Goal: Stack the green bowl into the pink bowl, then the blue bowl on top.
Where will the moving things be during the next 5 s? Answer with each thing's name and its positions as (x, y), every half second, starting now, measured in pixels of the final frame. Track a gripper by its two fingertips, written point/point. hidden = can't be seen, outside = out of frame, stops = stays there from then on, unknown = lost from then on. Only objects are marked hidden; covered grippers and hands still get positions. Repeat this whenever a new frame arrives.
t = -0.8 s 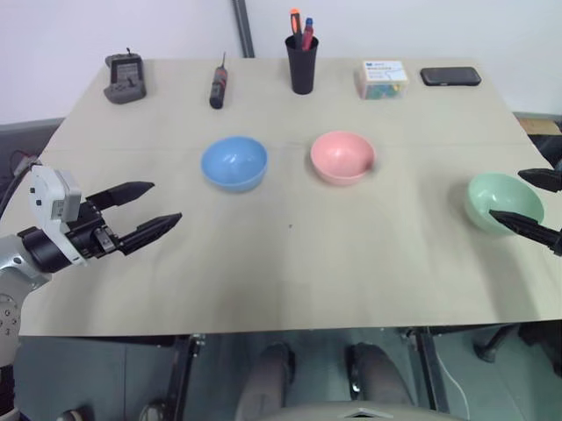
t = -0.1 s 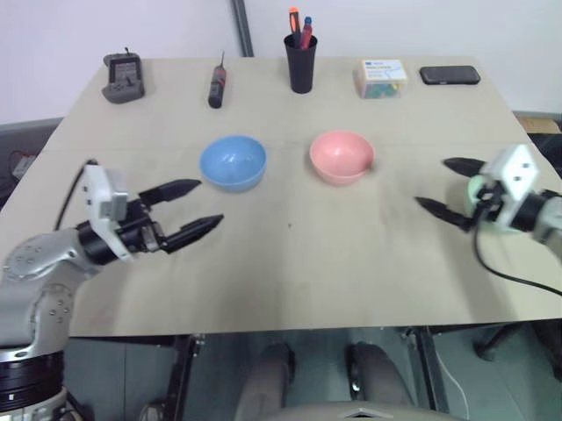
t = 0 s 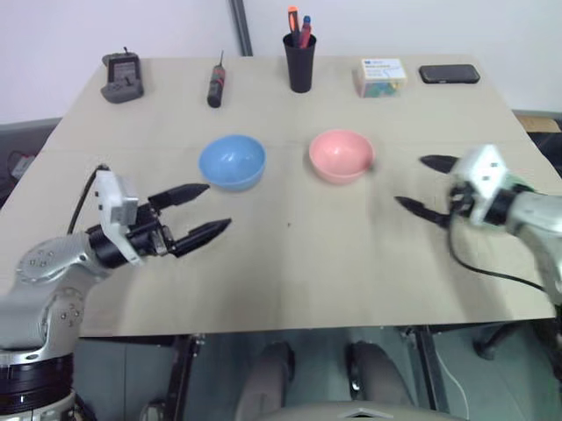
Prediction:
pink bowl: (342, 157) (342, 154) (347, 161) (351, 192) (351, 212) stops
green bowl: (504, 203) (504, 203) (504, 203) (504, 203) (504, 203) (504, 203) (447, 185) (375, 184) (352, 210) stops
blue bowl: (234, 163) (234, 163) (234, 163) (234, 163) (234, 163) (234, 163) (234, 163) (234, 163) (234, 163) (239, 160) (278, 137)
left gripper: (210, 186)/(232, 219) (206, 200)/(232, 235) (205, 208)/(232, 244) (213, 202)/(239, 237) (230, 196)/(251, 235) (268, 199)/(279, 247) (270, 202)/(281, 249) (252, 199)/(268, 239) (235, 180)/(257, 213) (237, 163)/(254, 186) (284, 158)/(294, 170)
right gripper: (419, 159)/(394, 197) (362, 169)/(350, 188) (336, 186)/(332, 194) (343, 199)/(337, 227) (381, 198)/(370, 237) (444, 194)/(428, 211) (421, 190)/(408, 200) (357, 195)/(349, 218) (343, 186)/(331, 231) (364, 156)/(344, 204) (401, 167)/(375, 210)

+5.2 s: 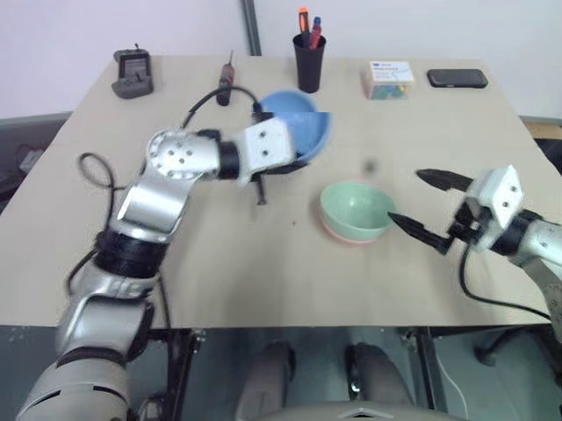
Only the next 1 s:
blue bowl: (293, 127) (357, 197) (352, 196)
left gripper: (303, 156)/(310, 163) (356, 189)/(348, 225) (298, 151)/(315, 193)
right gripper: (415, 172)/(387, 213) (439, 177)/(405, 216) (420, 193)/(394, 231)

